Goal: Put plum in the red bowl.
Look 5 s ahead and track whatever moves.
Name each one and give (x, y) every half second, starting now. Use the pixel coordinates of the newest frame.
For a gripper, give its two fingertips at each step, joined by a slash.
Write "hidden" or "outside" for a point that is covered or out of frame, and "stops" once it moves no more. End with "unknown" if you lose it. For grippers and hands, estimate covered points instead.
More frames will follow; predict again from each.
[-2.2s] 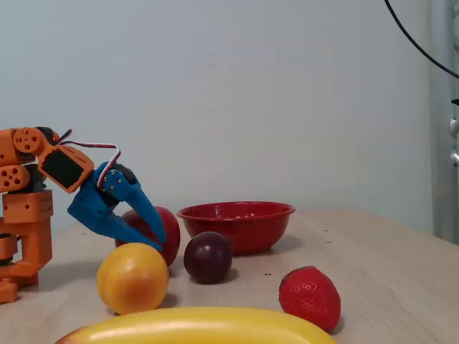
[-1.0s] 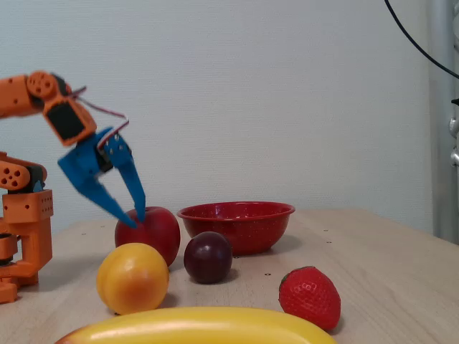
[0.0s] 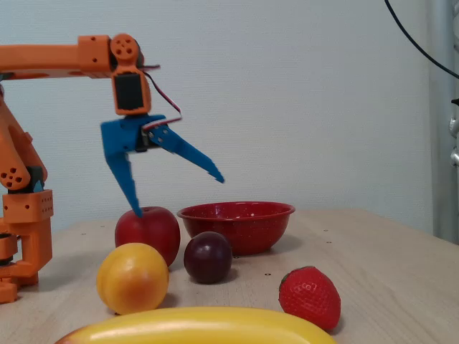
dark purple plum: (208, 257) (208, 257) (211, 257) (211, 257) (210, 257) (211, 257) (212, 257) (211, 257) (211, 257) (211, 257) (211, 244)
blue gripper: (141, 216)/(223, 181) (161, 242)/(249, 205) (179, 261)/(269, 225) (184, 270)/(276, 237) (183, 276)/(276, 246) (184, 279)/(273, 253) (186, 279)/(268, 260) (187, 280)/(266, 262) (187, 280)/(264, 262) (187, 279)/(252, 269) (186, 263)/(246, 258)

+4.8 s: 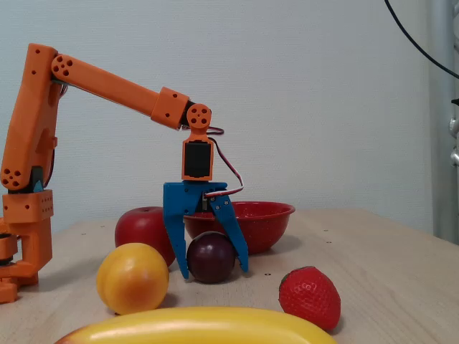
dark purple plum: (211, 257) (212, 224) (215, 184) (219, 144) (234, 183) (250, 223) (230, 228) (226, 229) stops
blue gripper: (186, 278)/(246, 272) (186, 239)/(245, 237) (199, 203)/(244, 189) (211, 167)/(243, 141) (213, 193)/(246, 164) (215, 219)/(250, 188) (215, 153)/(225, 143) (207, 161)/(211, 154) (197, 187)/(199, 180) (186, 213)/(188, 205) (164, 246)/(168, 239)

